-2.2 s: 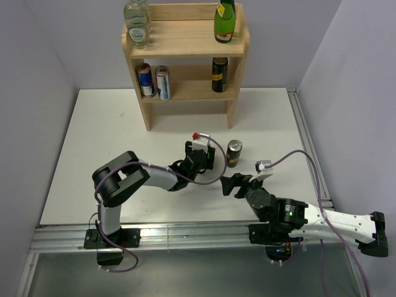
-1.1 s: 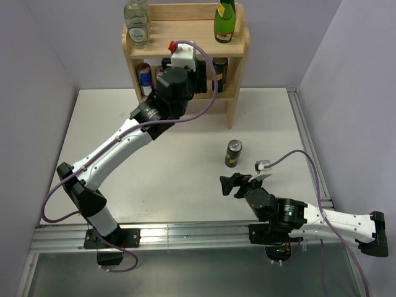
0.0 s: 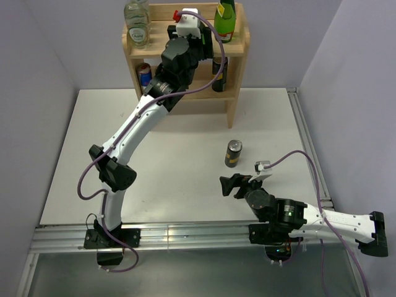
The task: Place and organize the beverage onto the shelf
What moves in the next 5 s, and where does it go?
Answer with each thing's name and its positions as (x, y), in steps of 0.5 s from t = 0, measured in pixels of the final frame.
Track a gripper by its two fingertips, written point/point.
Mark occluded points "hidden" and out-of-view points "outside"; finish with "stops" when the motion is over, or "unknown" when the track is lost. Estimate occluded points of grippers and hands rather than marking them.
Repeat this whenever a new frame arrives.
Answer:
green glass bottle: (198, 33) (189, 27) (187, 35) (180, 65) (179, 130) (194, 157) (203, 161) (210, 164) stops
robot's left gripper: (188, 34)/(209, 35) (184, 27)/(203, 26) (183, 33)/(203, 34) (176, 67)/(196, 70) (172, 134)/(188, 137) (189, 156)/(203, 161) (199, 162)/(214, 166) (202, 162)/(220, 167) (201, 159)/(221, 164) (177, 135)/(200, 137) (145, 151)/(167, 152)
robot's right gripper: (221, 177)/(240, 175) (221, 177)/(240, 175) (221, 177)/(240, 175) (221, 177)/(240, 176) (221, 177)/(240, 176) (221, 177)/(240, 175) (221, 177)/(240, 175) (221, 177)/(240, 176) (221, 178)/(240, 176) (205, 178)/(226, 174) (200, 172)/(222, 171)

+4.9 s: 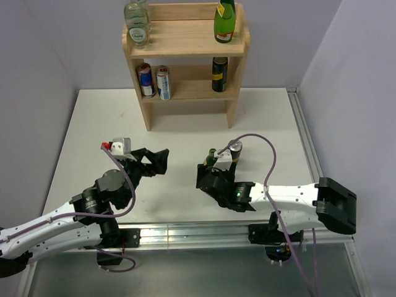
green glass bottle: (211, 165) (211, 165) (210, 162) (209, 159) (197, 107) (203, 32) (201, 23) (203, 25) (205, 21) stops
robot's left gripper: (146, 149)/(167, 149) (144, 158)/(165, 159) (143, 159)/(164, 160) (143, 160)/(164, 160) (130, 166)/(151, 161) (126, 167)/(146, 161) stops
robot's right gripper: (200, 172)/(221, 171) (200, 167)/(221, 168) (203, 160)/(223, 162) (202, 156)/(218, 158) (186, 124)/(206, 124) (188, 23)/(216, 28) (190, 27)/(215, 27) (191, 28)/(214, 29) (193, 25)/(214, 27) (191, 22)/(212, 24) (187, 22)/(212, 25)

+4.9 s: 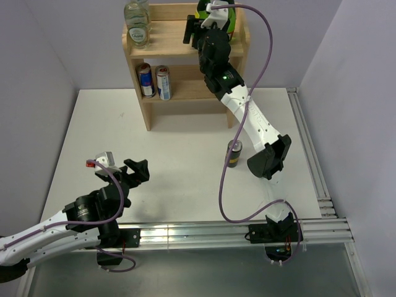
black can with yellow band: (233, 153) (233, 153) (233, 153) (233, 153) hidden (233, 153) (233, 153) (233, 153) (234, 151) (231, 148) (217, 121)
robot's right gripper: (189, 22)/(212, 24) (186, 26)/(211, 29) (189, 31)/(214, 34) (190, 40)/(216, 43) (193, 92)/(220, 92) (218, 156)/(240, 159) (222, 159)/(243, 165) (222, 152)/(242, 159) (225, 149)/(241, 155) (226, 148)/(238, 153) (208, 124)/(222, 128)

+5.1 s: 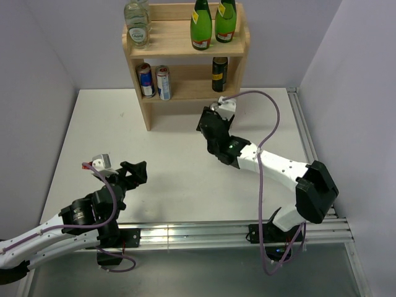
black can with yellow band: (215, 116) (196, 95) (197, 81) (200, 77) stops
robot's left gripper: (127, 167)/(144, 161) (126, 167)/(144, 161) (126, 167)/(144, 161) (127, 167)/(145, 161) (127, 167)/(145, 161) (127, 167)/(145, 161) (127, 167)/(145, 161) (127, 167)/(145, 161) (127, 167)/(145, 161) (120, 144)/(141, 139) (114, 137)/(135, 132)
robot's right gripper: (205, 117)/(219, 120) (190, 97)/(205, 99) (192, 81)/(208, 84) (196, 81)/(210, 84) (196, 80)/(213, 83) (192, 81)/(213, 84) (191, 92)/(212, 94) (189, 110)/(211, 111) (209, 141)/(234, 140) (226, 140)/(250, 139) (227, 140)/(252, 139)

